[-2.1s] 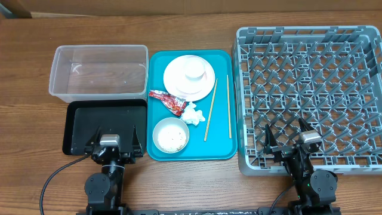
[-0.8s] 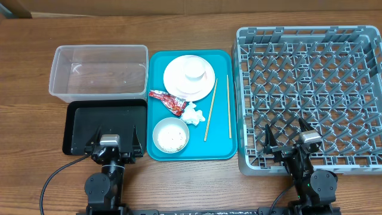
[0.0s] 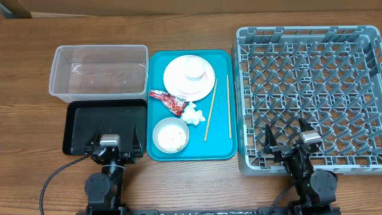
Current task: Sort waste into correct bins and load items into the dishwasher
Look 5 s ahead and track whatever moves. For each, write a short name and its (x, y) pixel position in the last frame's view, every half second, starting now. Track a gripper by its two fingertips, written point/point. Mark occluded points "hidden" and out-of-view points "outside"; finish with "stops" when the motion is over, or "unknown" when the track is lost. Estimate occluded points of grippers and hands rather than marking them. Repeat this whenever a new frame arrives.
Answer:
robot's left gripper: (103, 127)/(135, 127) (103, 127)/(135, 127) (103, 127)/(135, 127) (103, 127)/(135, 127) (103, 127)/(135, 127) (103, 127)/(135, 127) (107, 127)/(137, 126) (148, 131)/(165, 142) (146, 143)/(166, 150) (143, 144)/(172, 137) (172, 151)/(172, 151)

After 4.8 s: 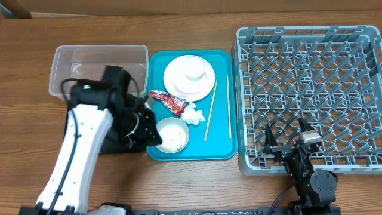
robot's left gripper: (162, 143)/(163, 143) (184, 155)/(184, 155) (191, 149)/(191, 149) (193, 147)/(193, 147) (182, 142)/(189, 142) (183, 143)/(189, 144) (186, 141)/(191, 142) (186, 139)/(189, 139) (186, 138)/(191, 139) stops

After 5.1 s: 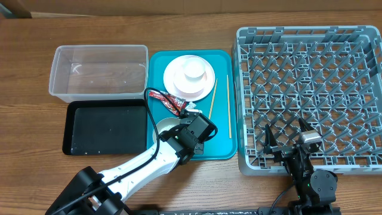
white bowl: (171, 135) (169, 136) (167, 137) hidden (119, 128) (108, 130) (108, 122) (110, 116) (111, 110) (114, 109) (115, 109)
rice leftovers: (171, 137) (170, 138) (167, 139) hidden (115, 130) (103, 132) (102, 131) (101, 133) (100, 134) (105, 134) (106, 134)
robot's left gripper: (188, 138)/(192, 138) (189, 137)/(189, 137) (183, 137)/(184, 137) (169, 122)/(169, 122) (126, 118)/(126, 118) (110, 120)/(110, 120) (107, 113)/(107, 113) (107, 110)/(107, 110) (106, 103)/(106, 103) stops

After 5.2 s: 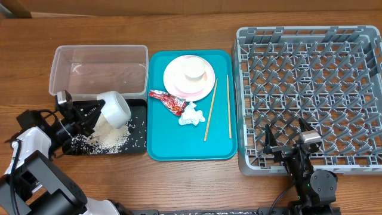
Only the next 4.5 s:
white bowl: (115, 109) (139, 121) (163, 134) (175, 142) (168, 143) (161, 145) (163, 143) (166, 140) (169, 137) hidden
robot's left gripper: (104, 101)/(104, 101) (108, 105)/(108, 105) (148, 120)/(148, 120) (177, 136)/(177, 136) (173, 127)/(173, 127) (174, 139)/(174, 139) (186, 145)/(186, 145) (185, 142)/(185, 142) (178, 141)/(190, 143) (179, 122)/(200, 124)

